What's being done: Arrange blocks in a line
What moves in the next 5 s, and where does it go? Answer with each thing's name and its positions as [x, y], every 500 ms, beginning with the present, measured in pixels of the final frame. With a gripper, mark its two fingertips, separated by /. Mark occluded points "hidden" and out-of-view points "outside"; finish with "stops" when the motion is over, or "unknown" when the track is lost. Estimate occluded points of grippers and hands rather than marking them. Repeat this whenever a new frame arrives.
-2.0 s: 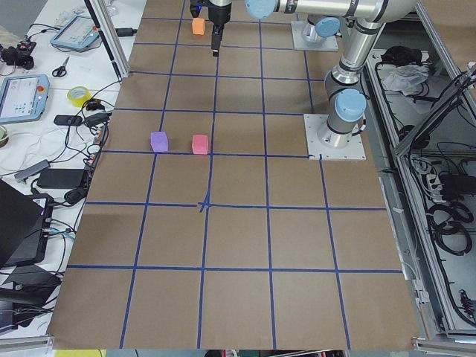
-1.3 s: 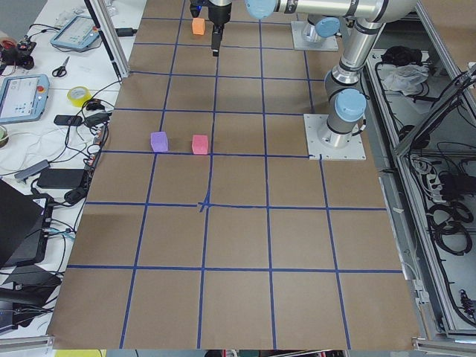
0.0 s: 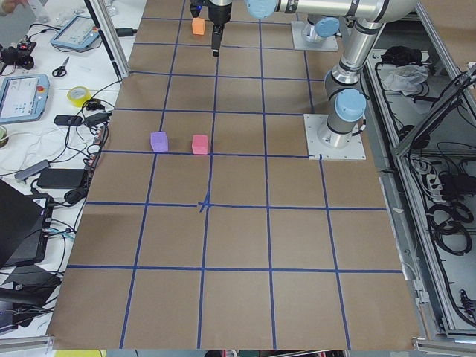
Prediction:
robot's right gripper: outside outside outside outside outside outside outside outside [199, 1]/outside [190, 12]/[193, 2] [192, 3]/outside

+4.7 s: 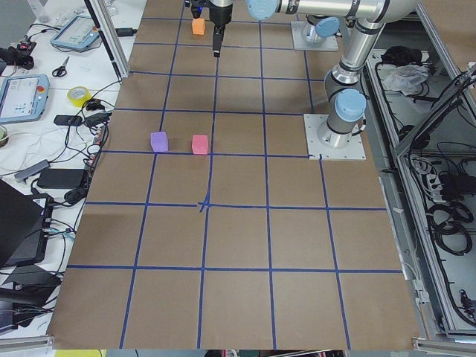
robot's right gripper: [188, 10]/outside outside outside outside outside outside outside outside stops

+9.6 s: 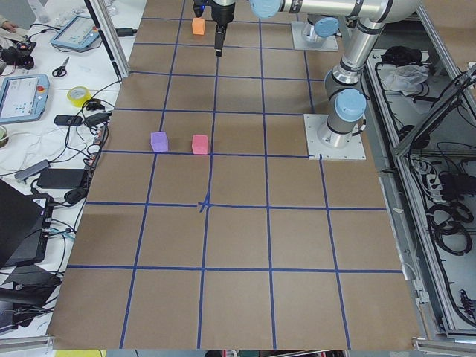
robot's right gripper: outside outside outside outside outside outside outside outside outside [190, 14]/[192, 5] [194, 23]/[196, 14]

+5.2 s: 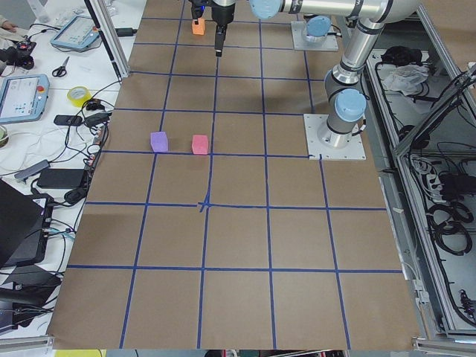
orange block: [199, 27] [199, 27] [199, 27] [199, 27] [195, 27] [190, 28] [188, 45] [187, 56] [186, 66] [186, 74] [187, 75]
robot's right gripper: [196, 25]/[197, 17] [197, 29]/[199, 21] [197, 30]/[198, 23] [197, 30]/[198, 25] [196, 30]/[197, 25] [191, 29]/[191, 24] [187, 44]/[188, 38] [183, 62]/[184, 56] [184, 74]/[185, 67] [186, 77]/[186, 71] [187, 79]/[188, 72]

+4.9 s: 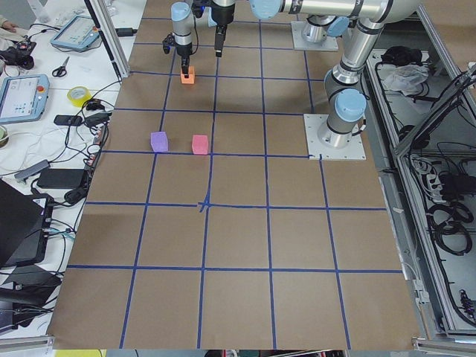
robot's left gripper: [219, 58]/[221, 43] [219, 57]/[221, 43] [217, 57]/[219, 42] [204, 57]/[205, 41] [194, 61]/[195, 46] [185, 63]/[186, 49] [183, 74]/[184, 60] [184, 79]/[184, 66] [185, 81]/[185, 68] [183, 81]/[184, 71] [180, 77]/[180, 70]
robot's right gripper: [187, 79]/[187, 72] [186, 78]/[187, 68] [184, 50]/[186, 40] [198, 18]/[200, 8] outside outside stops

